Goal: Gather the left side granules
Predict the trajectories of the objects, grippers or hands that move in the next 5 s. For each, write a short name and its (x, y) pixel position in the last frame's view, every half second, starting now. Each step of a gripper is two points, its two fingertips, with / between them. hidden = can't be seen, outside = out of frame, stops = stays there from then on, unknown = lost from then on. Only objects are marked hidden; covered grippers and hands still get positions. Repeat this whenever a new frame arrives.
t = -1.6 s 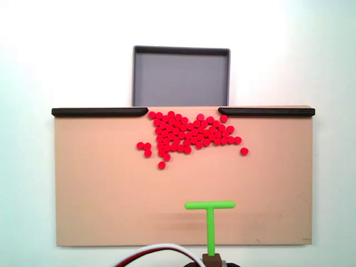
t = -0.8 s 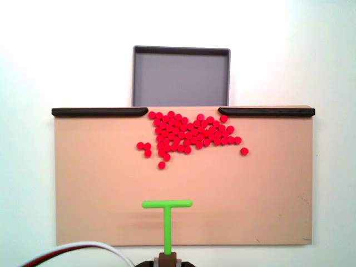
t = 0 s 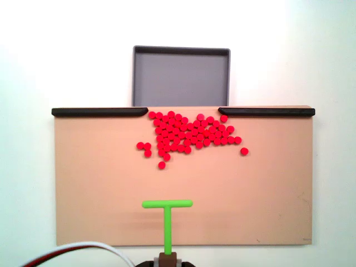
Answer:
green T-shaped pusher: (167, 227) (167, 227) (167, 227) (169, 227) (170, 226) (146, 228) (120, 221) (108, 204) (98, 186) (94, 171) (95, 162)
black robot gripper: (156, 259)/(179, 260) (156, 259)/(179, 260) (156, 259)/(179, 260) (157, 259)/(180, 260) (154, 255)/(177, 259) (124, 253)/(146, 261) (91, 238)/(109, 253) (77, 213)/(89, 232) (66, 190)/(75, 210) (64, 173)/(71, 192) (67, 161)/(72, 179)

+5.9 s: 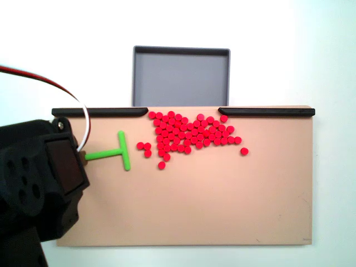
green T-shaped pusher: (103, 154) (120, 150) (130, 148) (139, 147) (139, 149) (130, 160) (121, 182) (151, 199) (180, 216) (182, 216) (188, 216)
black robot gripper: (77, 150)/(81, 169) (100, 144)/(103, 162) (115, 140)/(117, 159) (128, 138)/(130, 157) (128, 139)/(129, 158) (112, 153)/(114, 172) (93, 183)/(100, 201) (130, 215)/(146, 224) (168, 246)/(192, 246) (171, 246)/(195, 246) (176, 246)/(200, 246)

